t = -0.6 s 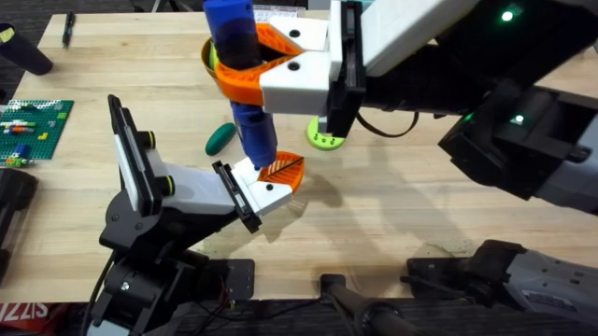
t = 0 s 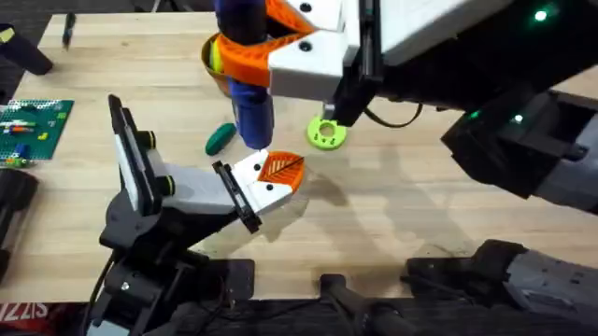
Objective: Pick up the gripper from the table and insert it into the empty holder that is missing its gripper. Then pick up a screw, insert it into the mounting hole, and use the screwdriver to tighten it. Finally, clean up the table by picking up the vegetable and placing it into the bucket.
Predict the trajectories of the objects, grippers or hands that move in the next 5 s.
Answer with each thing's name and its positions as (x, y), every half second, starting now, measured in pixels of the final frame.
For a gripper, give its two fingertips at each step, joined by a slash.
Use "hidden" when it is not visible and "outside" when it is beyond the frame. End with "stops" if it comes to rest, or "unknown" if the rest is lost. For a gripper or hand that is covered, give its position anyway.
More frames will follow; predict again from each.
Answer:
blue electric screwdriver: (247, 55) (243, 59) (239, 64) (235, 68) (234, 69) (234, 68) (234, 68) (234, 68) (236, 66) stops
right gripper: (219, 48)/(226, 15) (214, 53)/(222, 20) (210, 59)/(217, 26) (206, 64)/(213, 31) (205, 67)/(212, 34) (204, 66)/(211, 34) (204, 67)/(211, 34) (204, 67)/(211, 34) (206, 62)/(213, 30) (209, 58)/(216, 26) (210, 59)/(216, 28)

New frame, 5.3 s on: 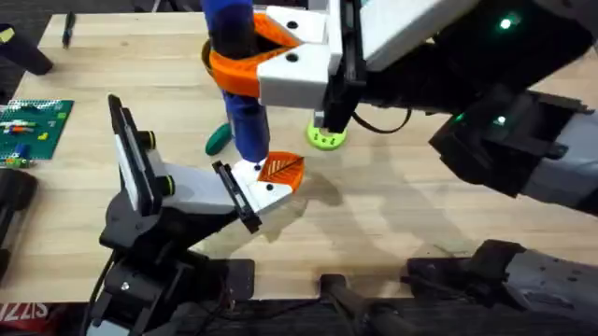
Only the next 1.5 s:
right gripper: (210, 62)/(216, 30) (211, 63)/(216, 32) (211, 63)/(216, 32) (213, 45)/(220, 14)

